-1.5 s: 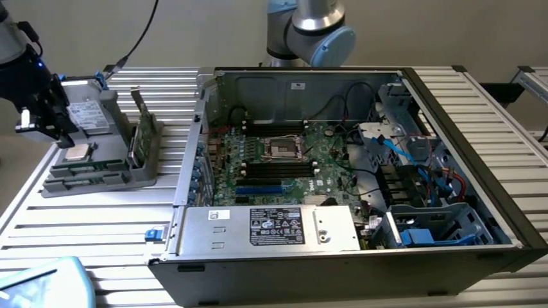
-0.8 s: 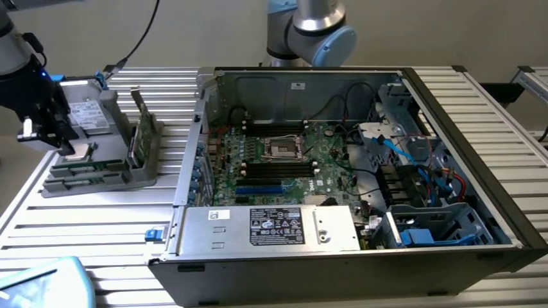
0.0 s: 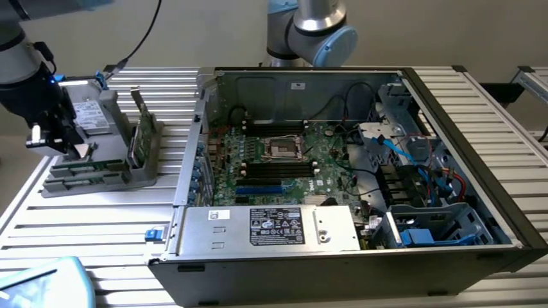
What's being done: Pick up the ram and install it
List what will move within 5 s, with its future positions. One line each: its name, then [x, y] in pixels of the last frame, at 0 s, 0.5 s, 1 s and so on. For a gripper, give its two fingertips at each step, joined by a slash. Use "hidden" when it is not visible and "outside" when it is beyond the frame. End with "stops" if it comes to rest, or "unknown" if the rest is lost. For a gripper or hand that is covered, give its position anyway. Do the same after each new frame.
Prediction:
gripper: [76, 143]/[73, 157] [78, 146]/[74, 160] [79, 149]/[76, 161] [81, 153]/[79, 163] [83, 157]/[81, 166] [83, 158]/[81, 168] [82, 159]/[80, 169] [84, 162]/[82, 172] stops

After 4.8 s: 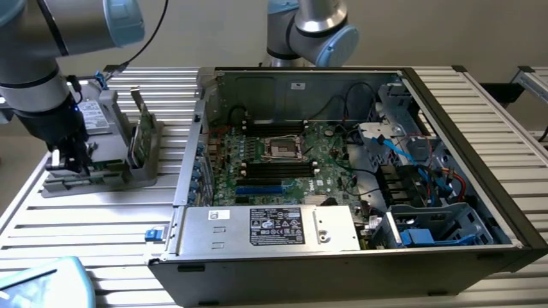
gripper: [84, 165]/[82, 175] [85, 167]/[83, 177] [88, 169]/[86, 179] [90, 172]/[88, 182] stops

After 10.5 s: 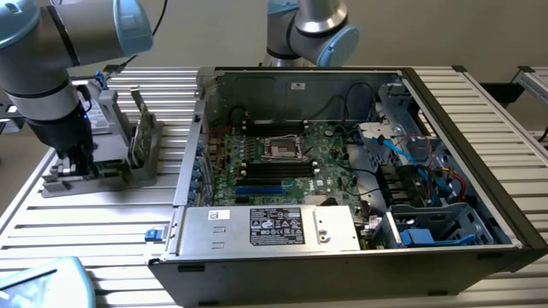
green RAM stick: [81, 176] [79, 173] [76, 170] [72, 163] [69, 155] [66, 146] [66, 138] [67, 131] [68, 124] [70, 117] [73, 112]
gripper: [90, 174]/[90, 176] [88, 171]/[88, 173] [86, 168]/[85, 169] [82, 161]/[82, 163] [79, 153]/[78, 154] [78, 144]/[78, 146] [78, 136]/[78, 138] [81, 129]/[80, 131] [83, 122]/[83, 124] [85, 115]/[85, 117] [87, 109]/[87, 111]

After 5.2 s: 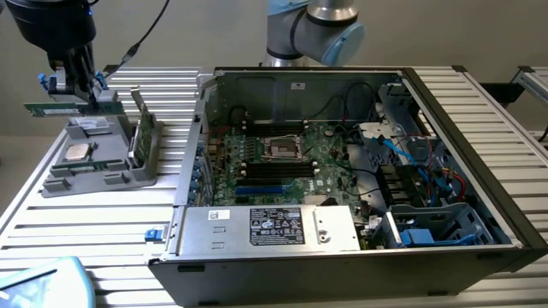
green RAM stick: [74, 110] [85, 100] [95, 94] [104, 93] [113, 91] [126, 91] [138, 90] [153, 89] [168, 88] [181, 88] [201, 90]
gripper: [90, 107]/[89, 109] [101, 99]/[101, 101] [112, 91]/[111, 92] [121, 89]/[120, 91] [131, 89]/[131, 90] [143, 89]/[143, 90] [156, 88]/[156, 90] [170, 87]/[170, 89] [186, 86]/[186, 88] [202, 86]/[202, 88] [218, 88]/[219, 90]

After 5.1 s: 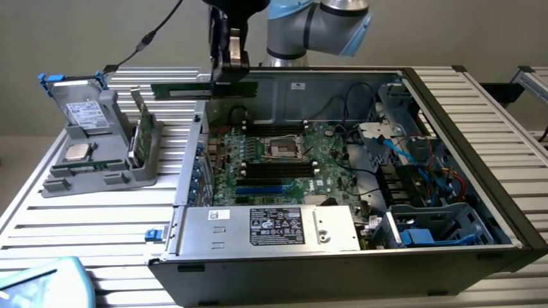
green RAM stick: [205, 91] [222, 93] [241, 95] [248, 99] [255, 104] [262, 108] [269, 112] [273, 114] [276, 115] [279, 116] [282, 117]
gripper: [222, 89]/[222, 91] [239, 90]/[239, 92] [256, 94]/[257, 96] [270, 98]/[270, 100] [276, 102]/[276, 104] [280, 105]/[280, 107] [285, 111]/[285, 113] [290, 114]/[291, 116] [295, 114]/[295, 116] stops

